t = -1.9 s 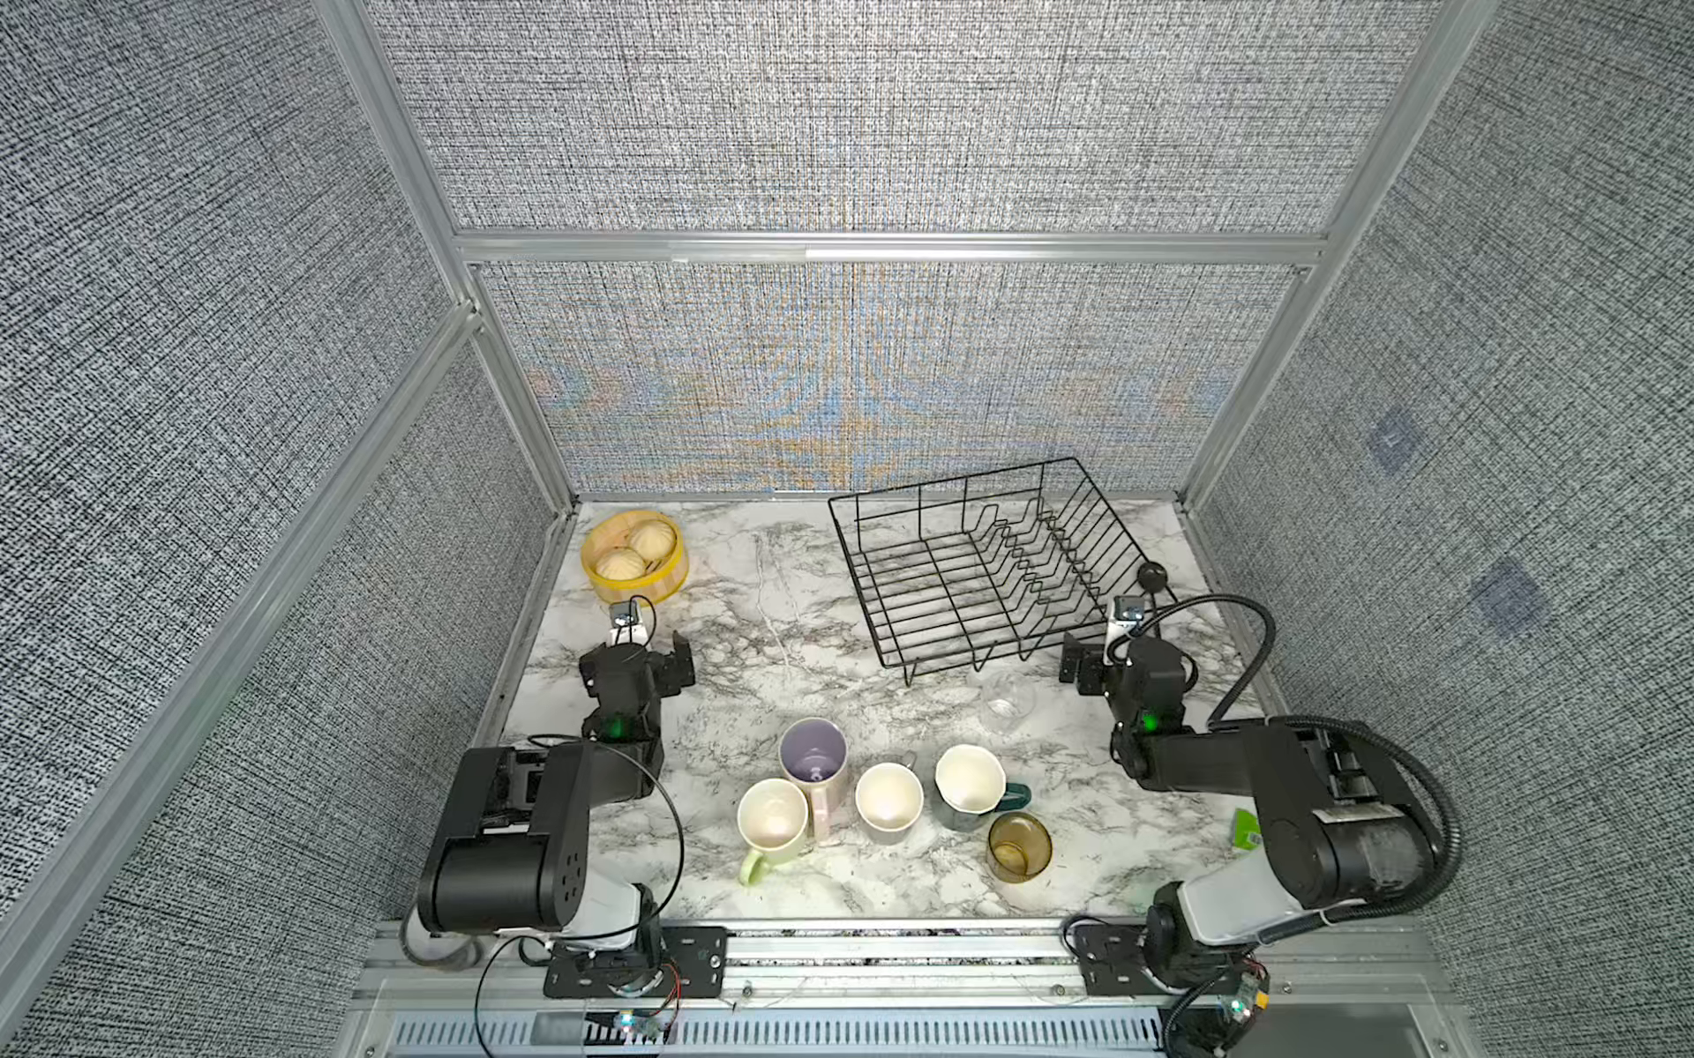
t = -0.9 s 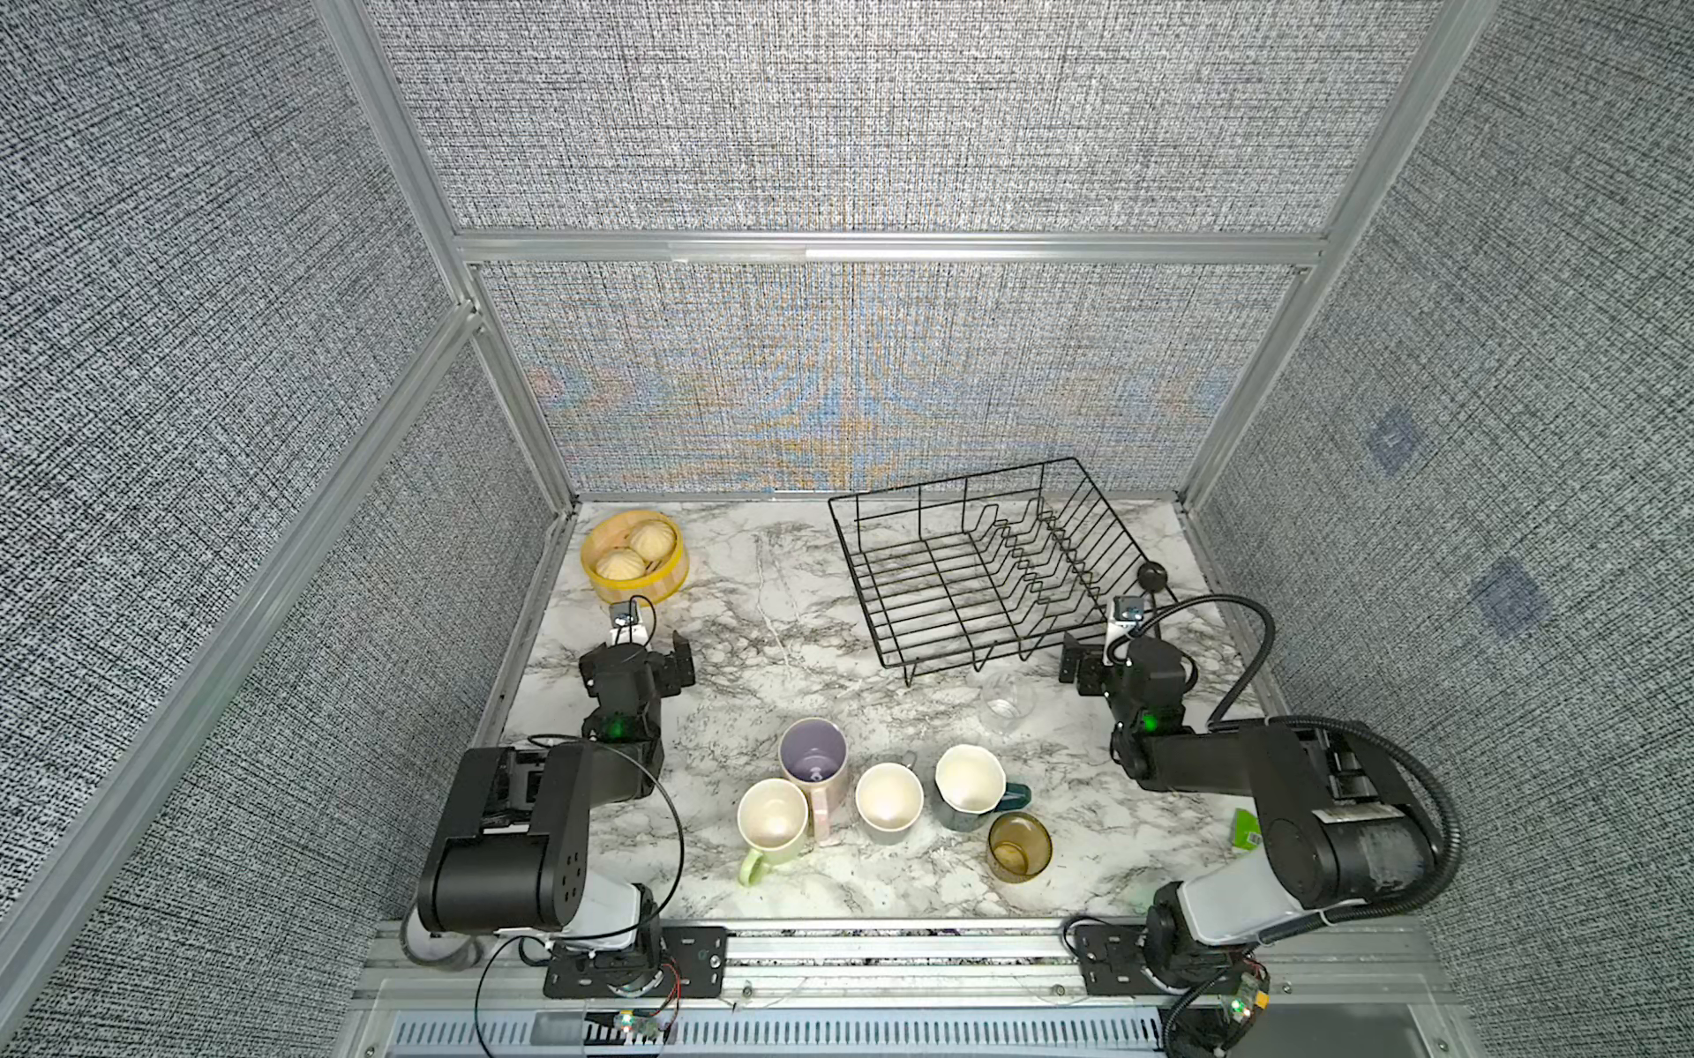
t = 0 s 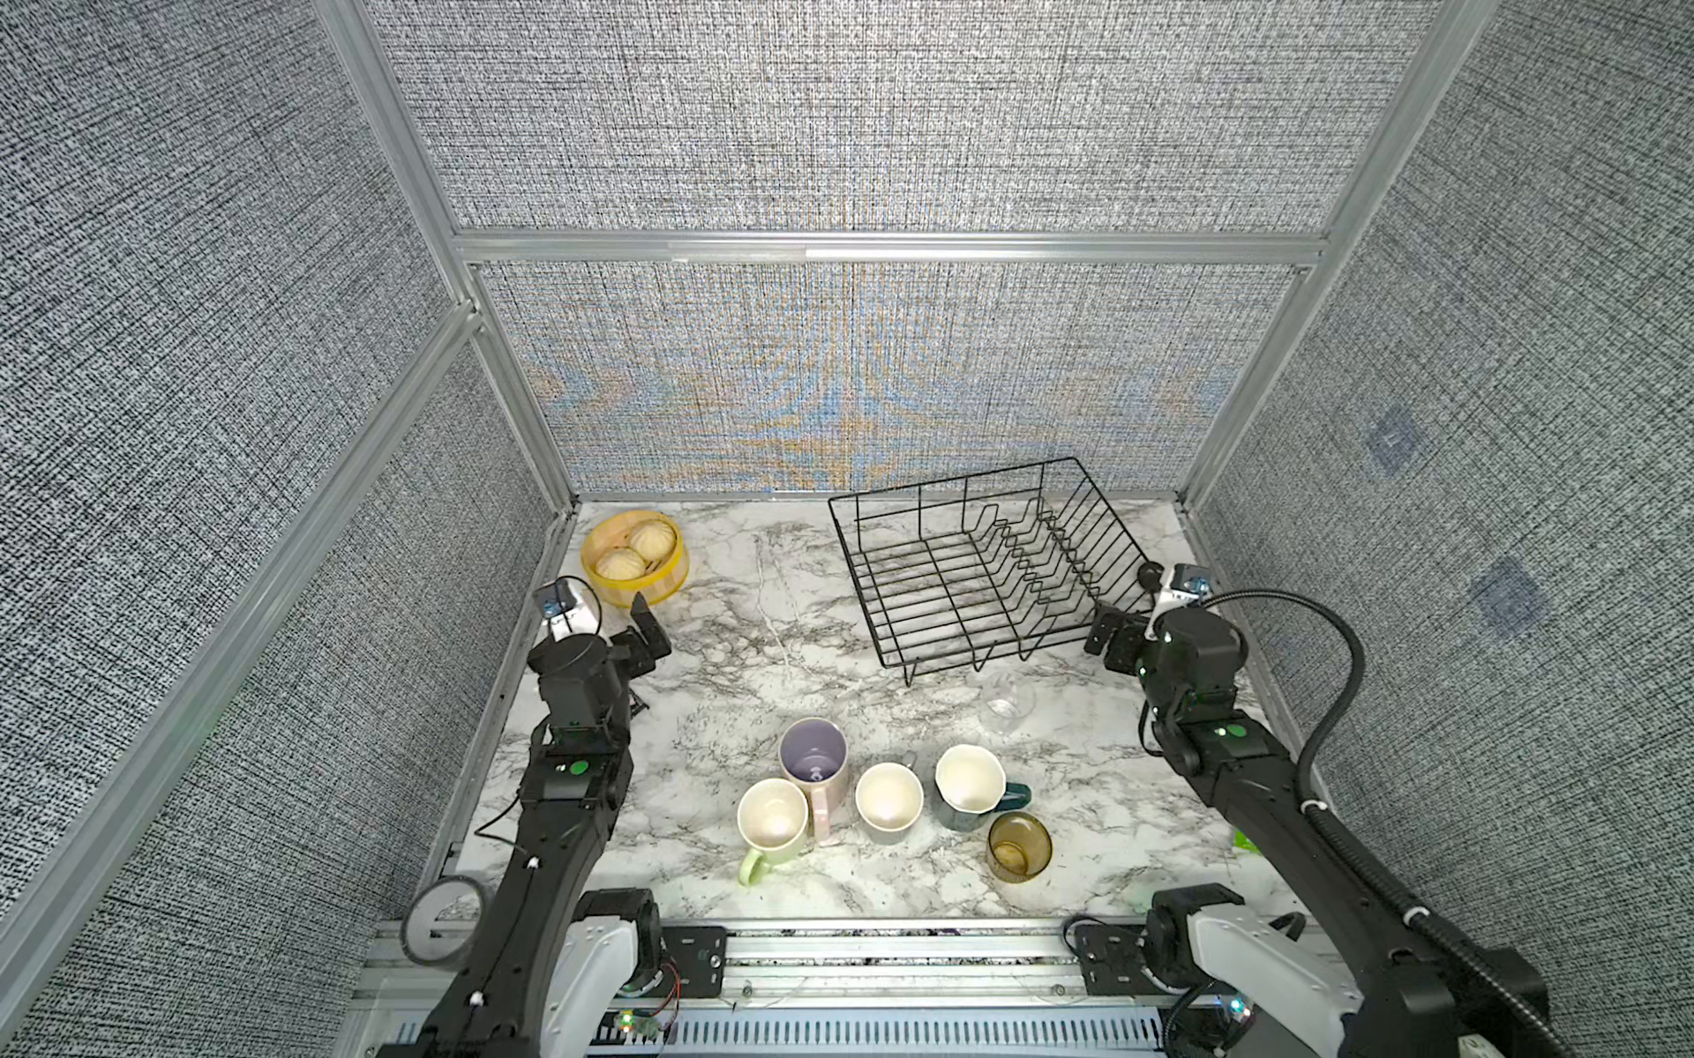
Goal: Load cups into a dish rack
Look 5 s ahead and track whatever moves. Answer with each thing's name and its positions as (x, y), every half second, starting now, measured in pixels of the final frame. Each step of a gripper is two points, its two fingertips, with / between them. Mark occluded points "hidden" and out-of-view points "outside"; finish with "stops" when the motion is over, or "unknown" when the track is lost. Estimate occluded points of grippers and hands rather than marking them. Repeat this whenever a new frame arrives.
black wire dish rack: (993, 566) (993, 566) (993, 566) (993, 566) (993, 566) (993, 566) (993, 566) (993, 566) (993, 566) (958, 569) (921, 571)
left gripper: (559, 579)/(638, 595) (618, 610)/(658, 604) (700, 627)/(720, 610) (787, 640)/(793, 615) (809, 647)/(813, 617) (814, 652)/(819, 619) (805, 664)/(812, 631) (804, 669)/(809, 636) (809, 667)/(814, 631) (806, 668)/(810, 632) (801, 676)/(803, 642)
right gripper: (1091, 635)/(1106, 608) (1051, 619)/(1058, 591) (1026, 604)/(1031, 573) (1005, 588)/(1010, 556) (998, 591)/(1004, 558) (996, 599)/(1001, 565) (963, 607)/(969, 573) (987, 589)/(993, 554) (1008, 589)/(1012, 554) (969, 608)/(973, 572) (934, 623)/(939, 587)

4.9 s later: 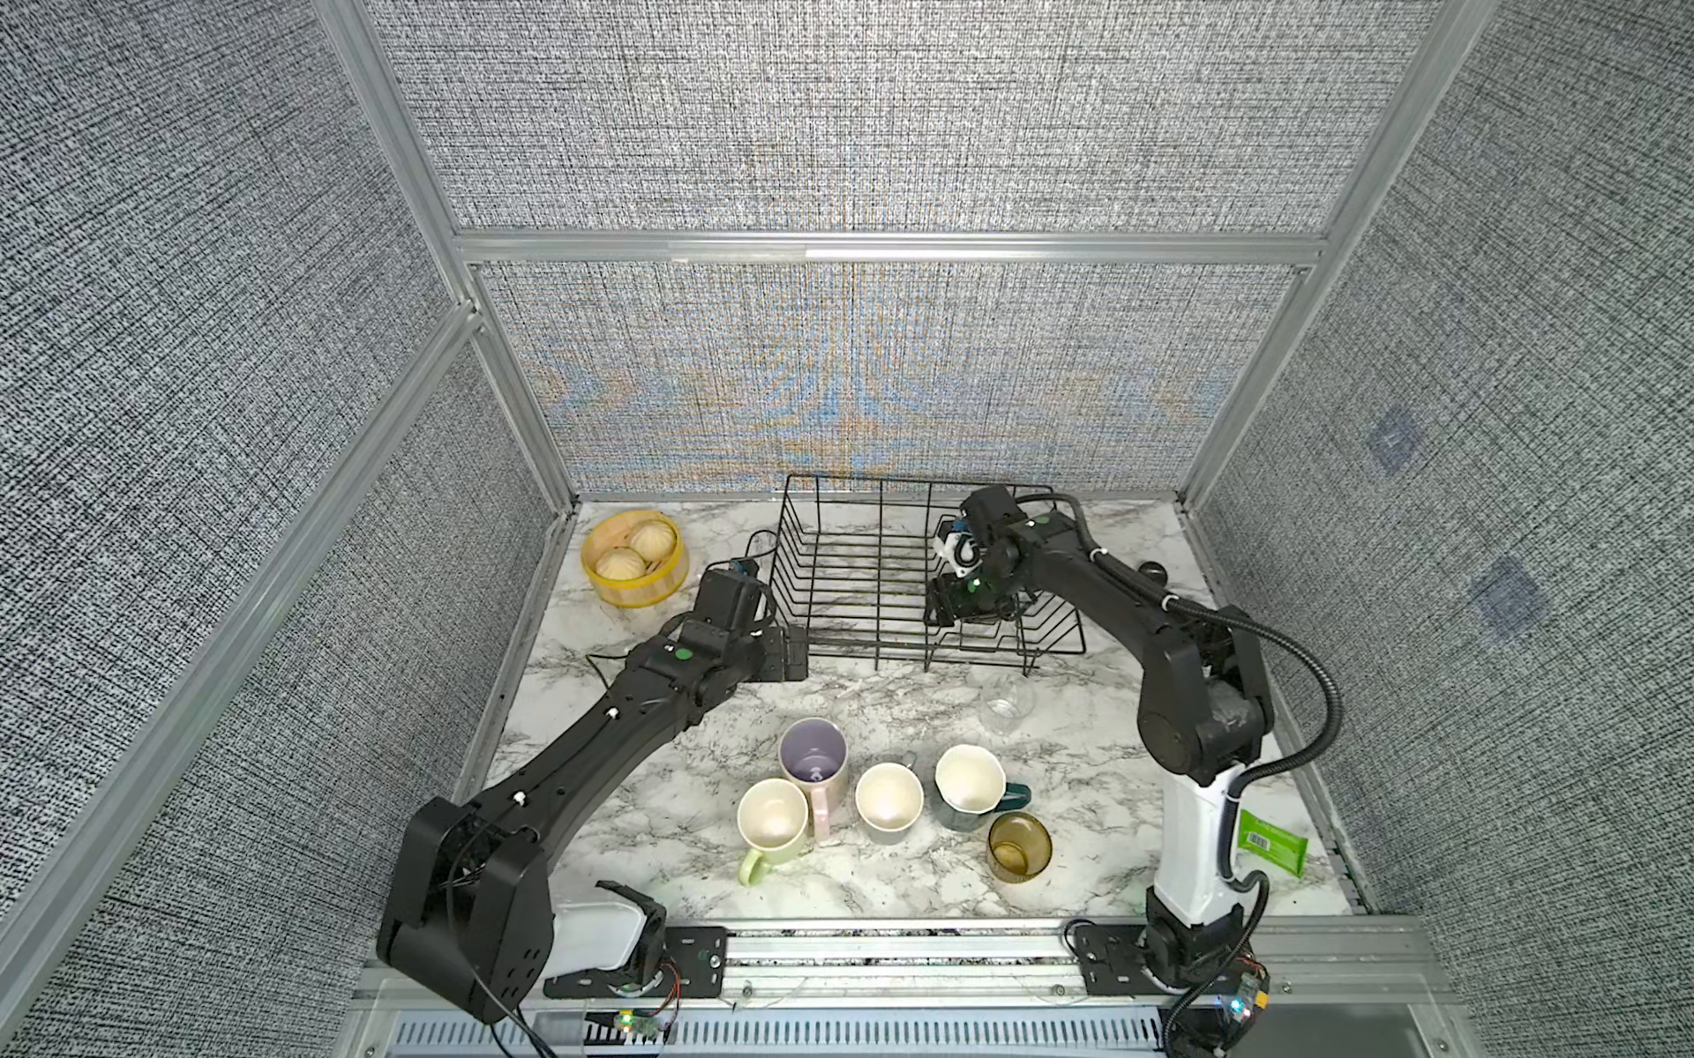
pink mug with purple interior: (815, 764) (815, 764) (815, 764) (817, 756) (823, 715) (830, 668) (852, 619) (860, 600) stops
left gripper: (802, 669)/(805, 635) (798, 703)/(798, 669) (809, 741)/(804, 709) (805, 745)/(808, 717) (808, 716)/(809, 689) (809, 678)/(809, 655) (824, 639)/(822, 615) (829, 624)/(824, 600) stops
right gripper: (929, 622)/(934, 585) (949, 627)/(952, 596) (943, 629)/(945, 603) (943, 631)/(949, 602) (932, 636)/(941, 612) (915, 644)/(928, 624) (886, 669)/(900, 649) (881, 670)/(893, 649) (880, 660)/(892, 640) (883, 646)/(895, 627) (889, 636)/(898, 615)

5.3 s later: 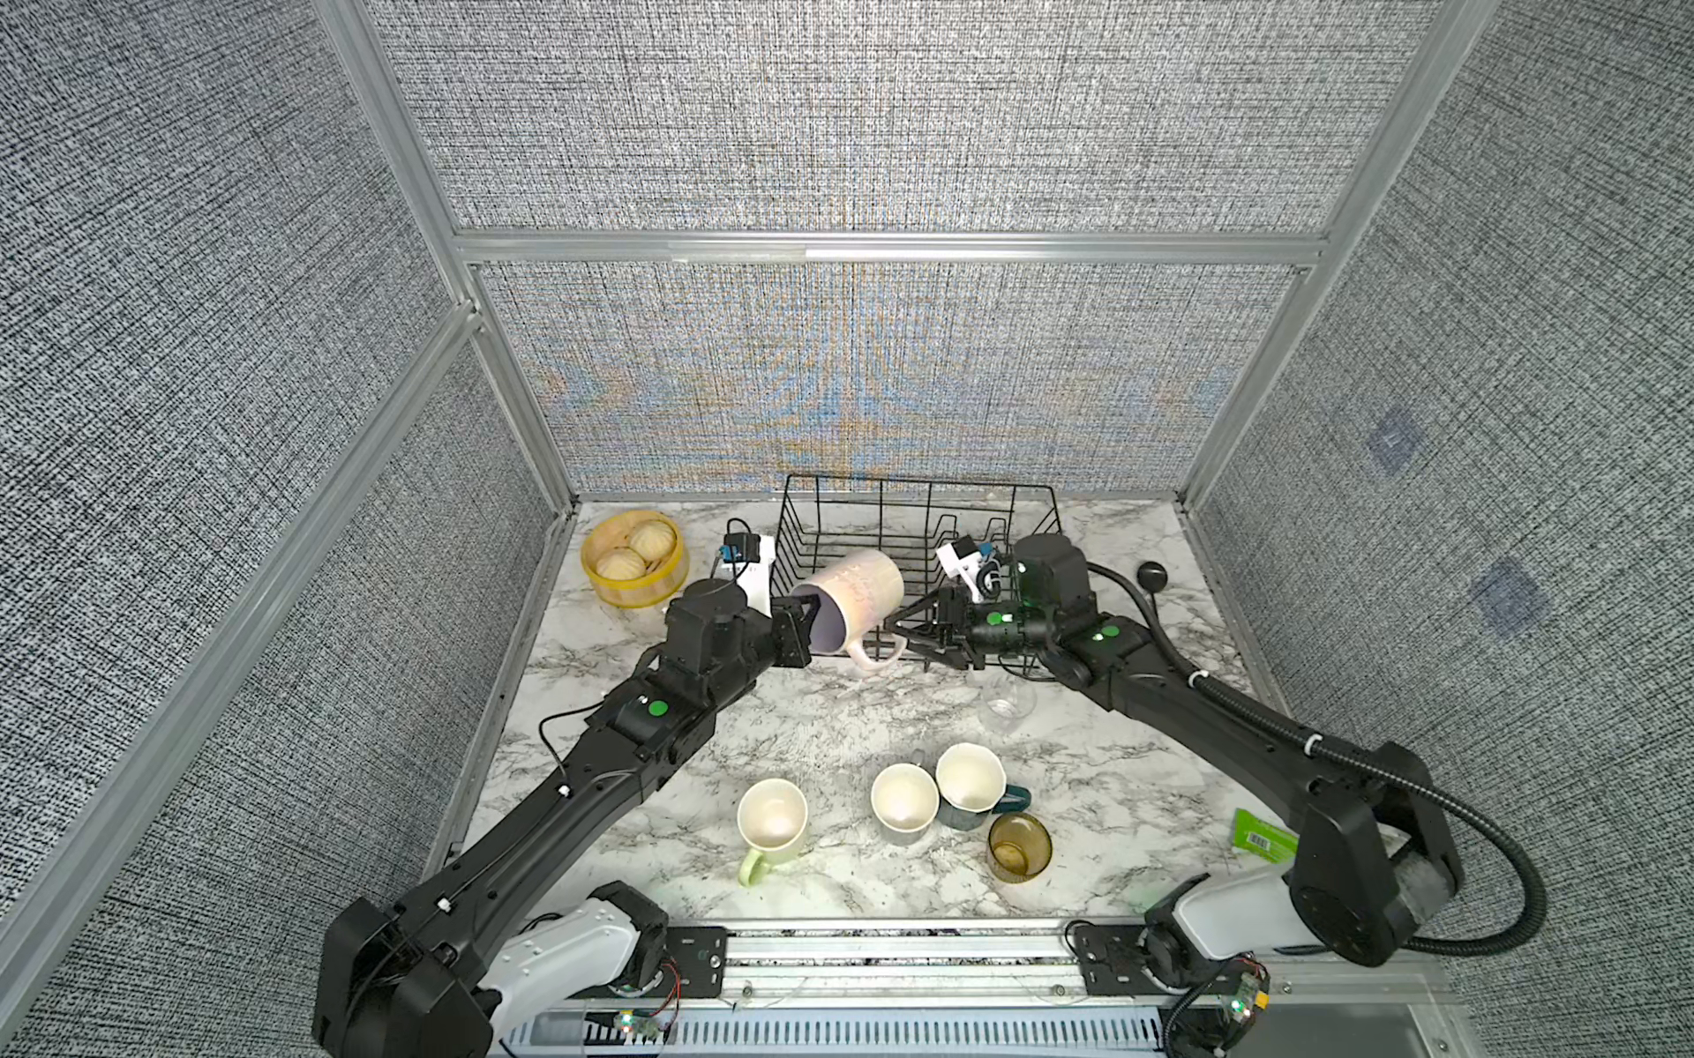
pink mug with purple interior: (850, 600) (863, 579) (860, 556) (861, 556) (892, 546) (893, 521) stops
left gripper: (821, 624)/(815, 603) (830, 603)/(829, 582) (827, 590)/(820, 567) (833, 598)/(815, 570) (847, 600)/(833, 579) (813, 632)/(813, 607) (780, 668)/(776, 633) (763, 696)/(755, 658) (758, 697)/(747, 655) (761, 697)/(752, 656) (771, 732)/(768, 696)
right gripper: (889, 637)/(895, 614) (878, 634)/(881, 610) (873, 607)/(879, 586) (872, 600)/(878, 580) (894, 585)/(892, 564) (893, 555)/(895, 539) (900, 554)/(902, 535) (890, 562)/(890, 538) (893, 565)/(893, 540) (898, 563)/(898, 533) (927, 577)/(927, 543)

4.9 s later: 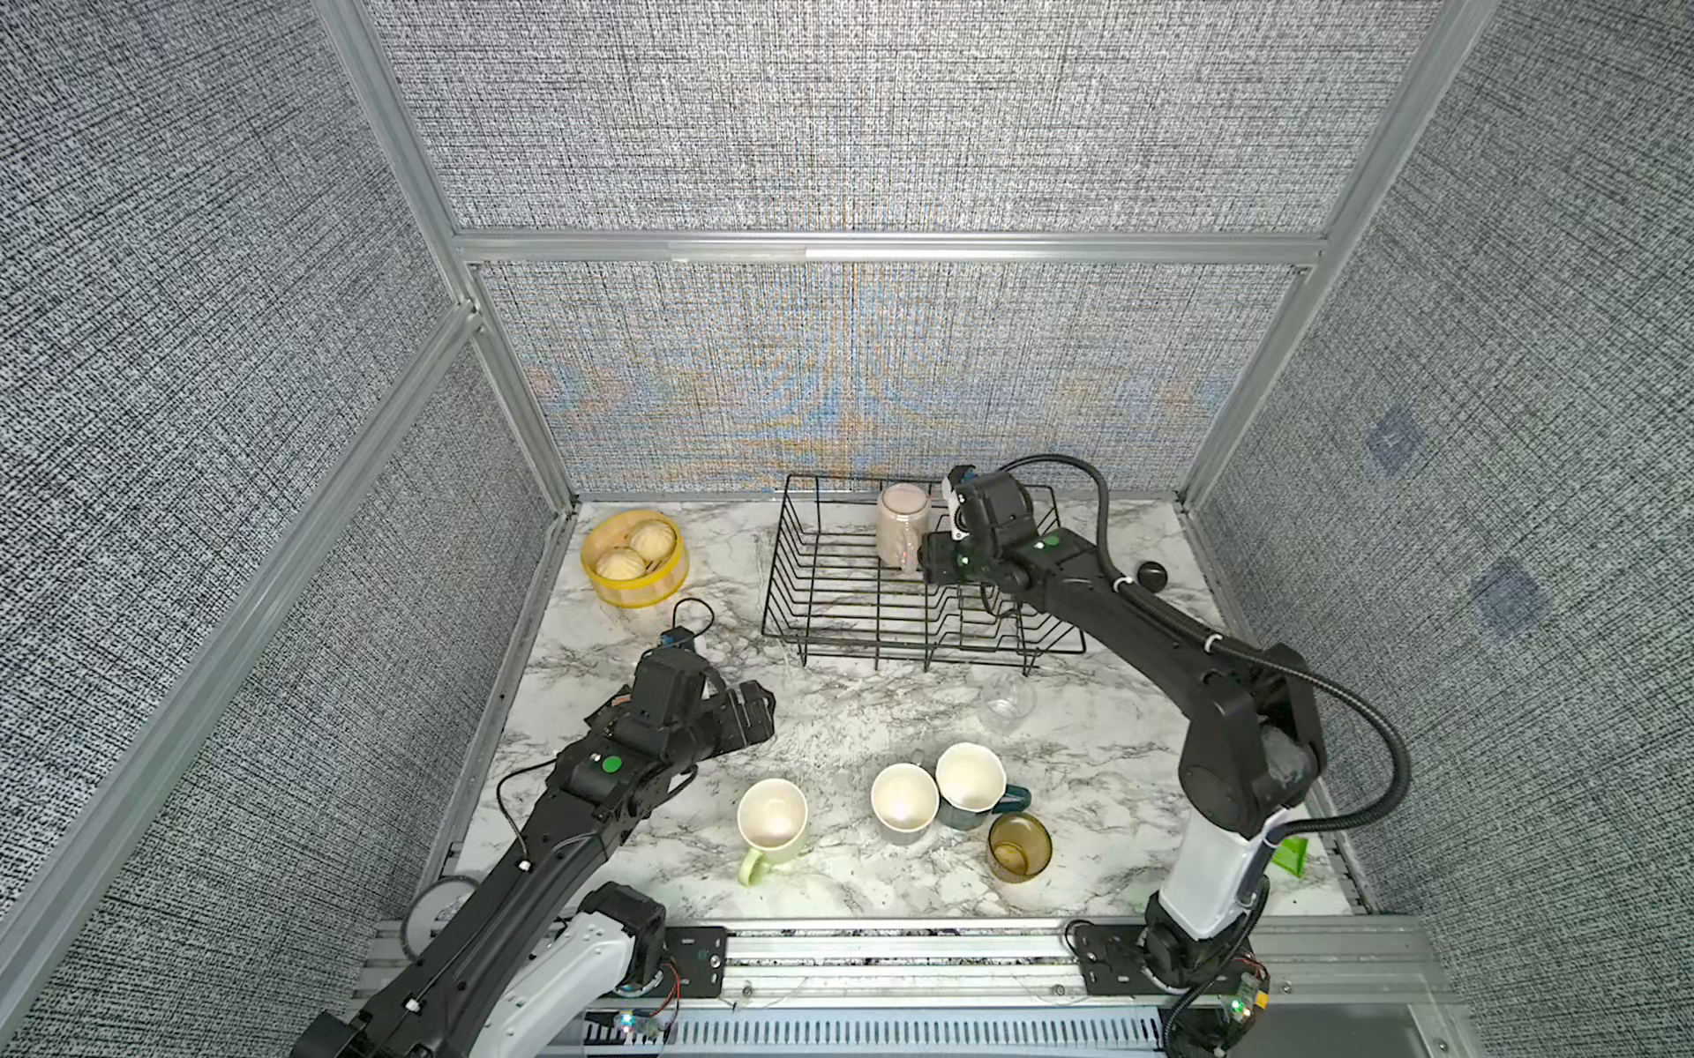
light green mug: (773, 823) (773, 823) (776, 816) (785, 791) (808, 723) (837, 639) (869, 587) (878, 578) (874, 558) (875, 516) (860, 503)
left gripper: (773, 725)/(768, 688) (769, 775)/(768, 746) (768, 801)/(767, 775) (768, 792)/(768, 768) (784, 732)/(782, 708) (810, 650)/(810, 629) (840, 600)/(839, 579) (847, 594)/(844, 570) (840, 585)/(835, 561) (820, 628)/(818, 604) (770, 699)/(763, 667)
right gripper: (924, 574)/(924, 540) (937, 588)/(938, 554) (940, 594)/(942, 560) (946, 605)/(944, 573) (951, 627)/(937, 594) (941, 645)/(917, 615) (914, 659)/(911, 636) (884, 629)/(878, 610) (881, 613)/(871, 595) (877, 570)/(871, 551) (869, 554)/(862, 535)

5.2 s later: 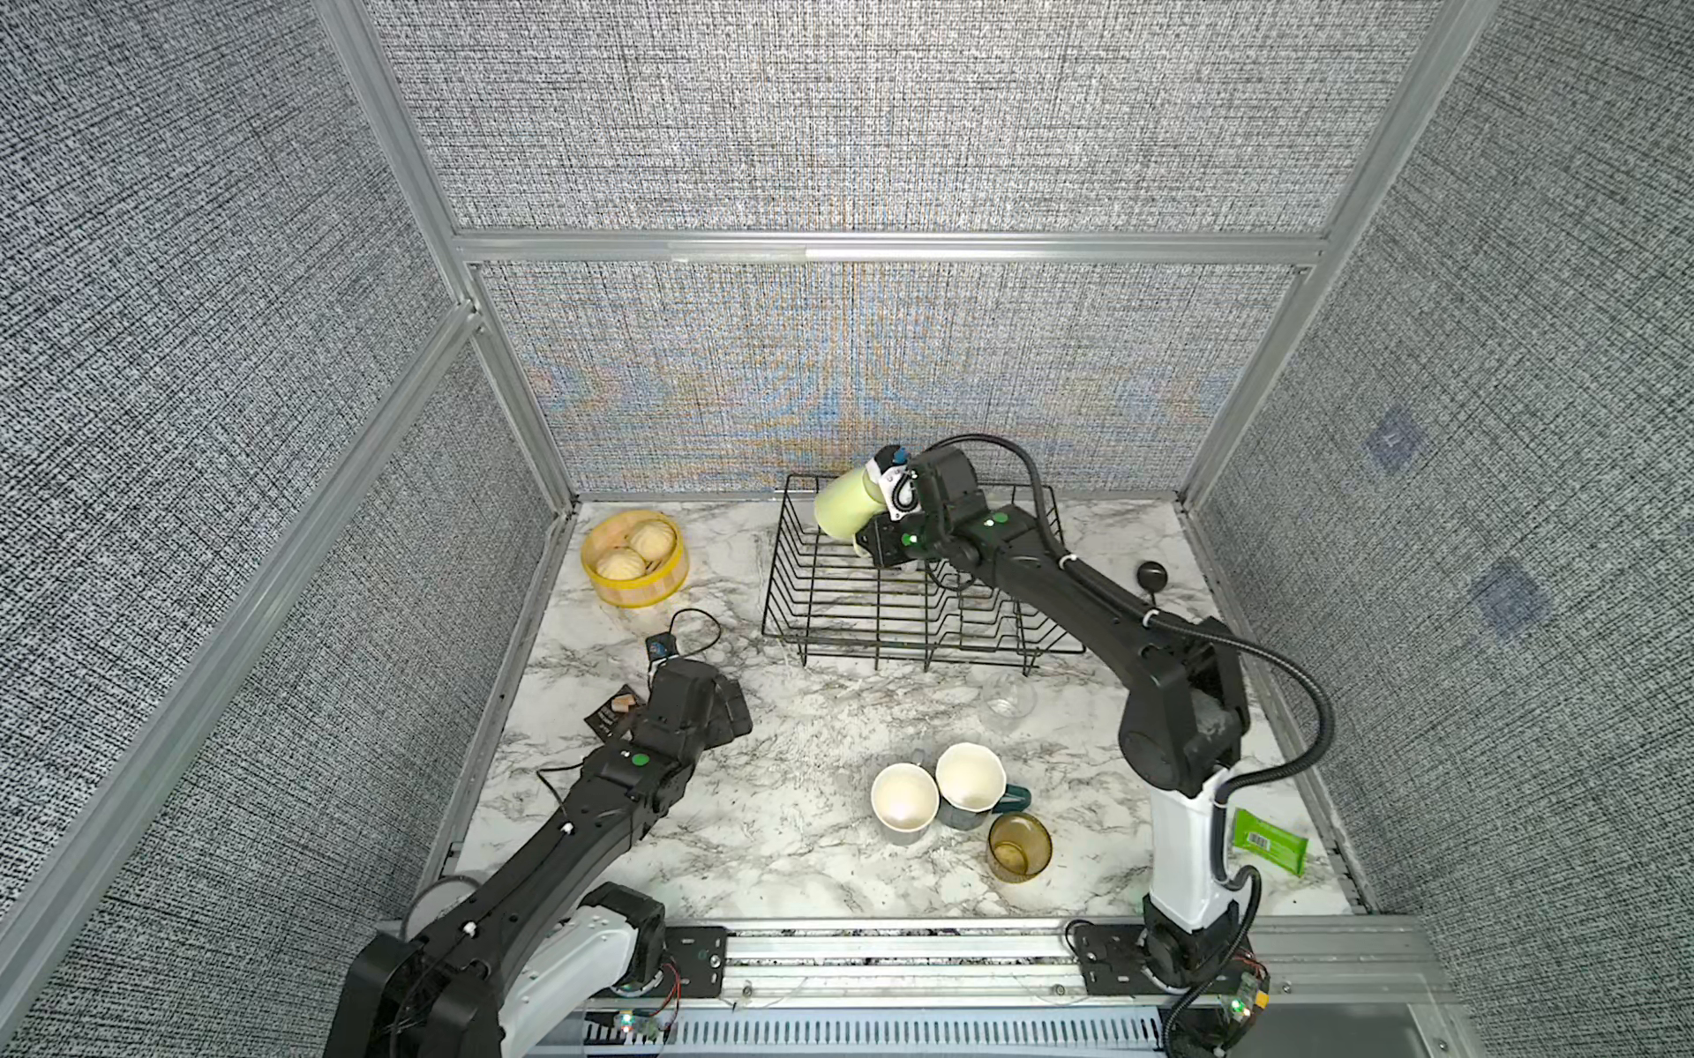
left gripper: (749, 727)/(738, 690) (757, 717)/(746, 674) (756, 714)/(746, 672) (754, 712)/(746, 669) (751, 712)/(743, 669) (749, 713)/(742, 670) (753, 720)/(745, 674) (772, 729)/(770, 684) (815, 741)/(829, 701) (840, 764)/(853, 728) (865, 788)/(878, 756)
right gripper: (865, 553)/(858, 534) (850, 555)/(842, 532) (845, 566)/(837, 542) (842, 572)/(834, 549) (845, 566)/(836, 542) (854, 572)/(842, 544) (902, 613)/(887, 579) (975, 655)/(963, 616) (1083, 698)/(1088, 656) (1088, 704)/(1095, 661) (1093, 709)/(1102, 667)

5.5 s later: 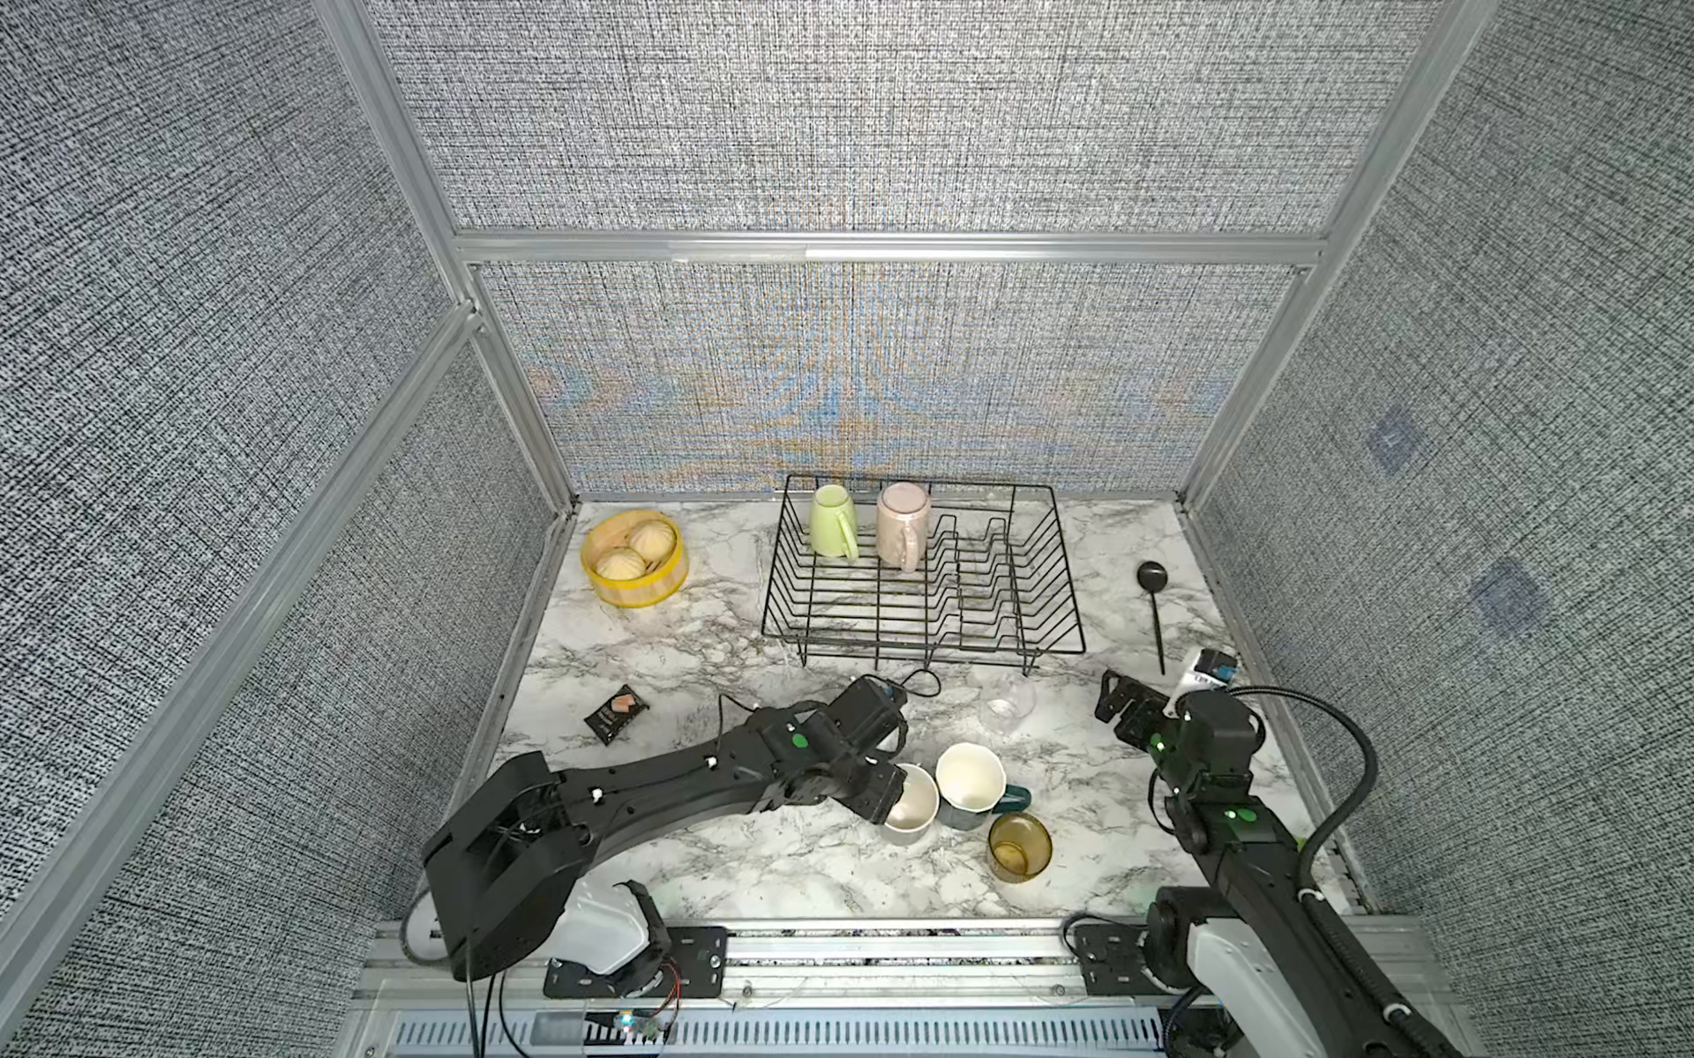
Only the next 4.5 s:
gray mug with white interior: (903, 801) (890, 792) (871, 745) (851, 691) (884, 678) (895, 662) (898, 649) (893, 638) (886, 629) (884, 627)
left gripper: (889, 812)/(903, 783) (872, 805)/(888, 775) (842, 767)/(858, 734) (810, 725)/(825, 686) (836, 699)/(860, 670) (848, 683)/(868, 656) (855, 669)/(866, 643) (857, 656)/(859, 630) (852, 645)/(852, 621) (850, 645)/(850, 619)
right gripper: (1098, 714)/(1109, 672) (1096, 709)/(1107, 667) (1053, 691)/(1046, 652) (999, 668)/(971, 633) (943, 678)/(948, 648) (916, 668)/(922, 648) (901, 653)/(906, 638) (892, 637)/(898, 623) (881, 632)/(886, 619) (876, 630)/(881, 616)

